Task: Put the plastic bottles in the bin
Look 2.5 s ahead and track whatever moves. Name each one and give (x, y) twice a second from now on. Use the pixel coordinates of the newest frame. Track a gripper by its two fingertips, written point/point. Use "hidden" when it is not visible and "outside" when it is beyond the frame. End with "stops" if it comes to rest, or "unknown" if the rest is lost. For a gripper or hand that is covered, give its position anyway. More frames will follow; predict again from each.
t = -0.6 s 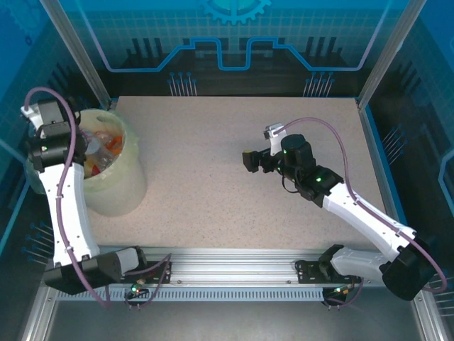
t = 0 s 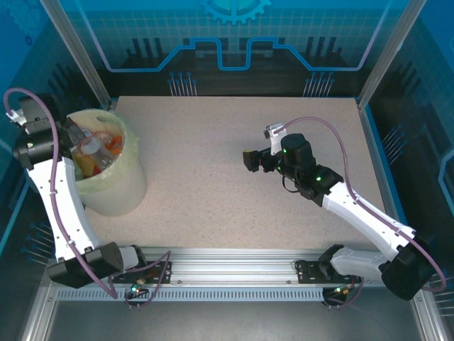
robot's left gripper: (34, 155)/(65, 134) (90, 123)/(120, 111) (169, 127)/(188, 127) (160, 154)/(183, 154) (154, 161)/(177, 162) (152, 162)/(175, 162)
robot's right gripper: (247, 151)/(272, 143) (259, 148)/(286, 142) (299, 153)/(327, 155) (309, 170)/(333, 173) (295, 161)/(319, 159) (295, 161)/(319, 158)

